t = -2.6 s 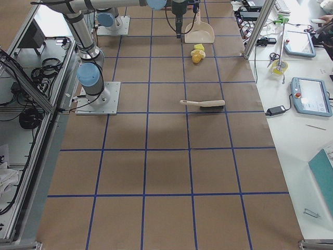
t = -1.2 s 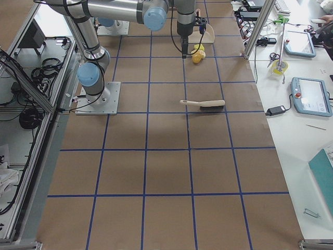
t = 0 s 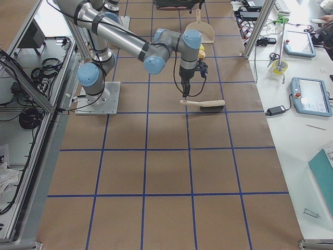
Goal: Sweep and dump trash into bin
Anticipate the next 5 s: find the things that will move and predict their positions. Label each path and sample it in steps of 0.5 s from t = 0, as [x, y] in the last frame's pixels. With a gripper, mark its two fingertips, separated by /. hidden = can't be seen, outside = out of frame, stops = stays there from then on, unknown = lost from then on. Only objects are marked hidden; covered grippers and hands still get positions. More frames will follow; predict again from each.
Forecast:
beige hand brush with black bristles: [206, 105] [206, 105] [206, 105] [206, 105] [206, 105] [206, 104] [206, 104] [207, 95] [208, 85] [206, 76] [200, 70]
robot's left gripper: [202, 12]/[192, 15] [203, 16]/[193, 18] [204, 18]/[193, 19] [203, 19]/[195, 20] stops
robot's right gripper: [184, 88]/[185, 100] [186, 94]/[188, 106] [186, 97]/[189, 109] [187, 100]/[189, 110] [187, 101]/[189, 110] [186, 102]/[188, 110] [186, 102]/[188, 109] [188, 103]/[189, 107] [191, 90]/[191, 93] [187, 71]/[187, 74] [179, 59]/[179, 61]

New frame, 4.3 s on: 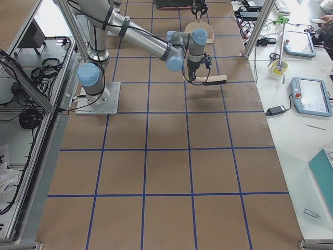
beige hand brush with black bristles: [209, 80] [203, 73] [197, 66] [193, 59] [194, 53] [196, 48] [198, 43] [197, 37] [196, 31] [196, 27] [198, 24]
yellow sponge piece: hidden hidden hidden [199, 46] [201, 42] [203, 39] [203, 36] [204, 34] stops
pale bread piece: hidden hidden hidden [199, 52] [201, 47] [202, 43] [203, 40] [202, 38] [202, 36] stops
orange-yellow lump: hidden hidden hidden [197, 55] [198, 49] [199, 44] [200, 40] [198, 38] [197, 35] stops
robot's right gripper: [190, 80]/[190, 83] [183, 63]/[182, 66] [176, 57]/[176, 59] [173, 54]/[173, 56] [176, 48]/[175, 51] [179, 43]/[178, 45] [181, 38]/[180, 40] [181, 32]/[180, 35] [179, 25]/[178, 27] [177, 22]/[176, 24] [180, 19]/[179, 21]

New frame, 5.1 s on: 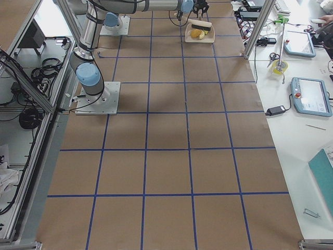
beige hand brush with black bristles: [198, 24] [202, 30] [207, 37] [208, 55] [205, 83] [204, 97] [205, 101] [205, 103] [205, 103] [202, 105] [199, 106]
yellow sponge piece: [204, 32] [204, 28] [205, 25] hidden hidden hidden hidden hidden hidden hidden hidden
robot's left gripper: [202, 18]/[198, 18] [202, 19]/[198, 19] [200, 14]/[196, 14] outside outside outside outside outside outside outside outside
robot's right gripper: [181, 18]/[180, 21] [186, 23]/[185, 26] [190, 36]/[189, 39] [187, 61]/[187, 64] [183, 85]/[183, 88] [183, 97]/[183, 100] [184, 99]/[184, 103] [185, 100]/[185, 103] [185, 101]/[185, 104] stops

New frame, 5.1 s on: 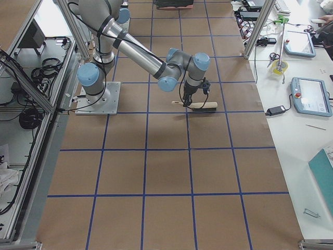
beige dustpan: hidden hidden hidden hidden hidden [201, 7] [203, 17] [205, 26] [204, 31] [202, 31] [200, 32]
robot's left gripper: outside outside outside outside outside outside [205, 7]/[201, 8] [204, 18]/[200, 19] [203, 21]/[199, 21] [201, 20]/[197, 21] [200, 20]/[197, 20]
robot's right gripper: [184, 100]/[184, 106] [187, 95]/[187, 106] [193, 77]/[194, 89] [192, 49]/[193, 60] [188, 42]/[190, 52] [185, 41]/[186, 52] stops

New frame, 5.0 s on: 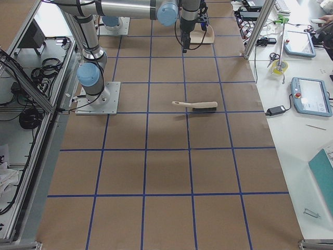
robot's left gripper: [201, 20]/[197, 20] [200, 20]/[196, 20] [202, 18]/[194, 18] [197, 7]/[189, 8] outside outside outside outside outside stops

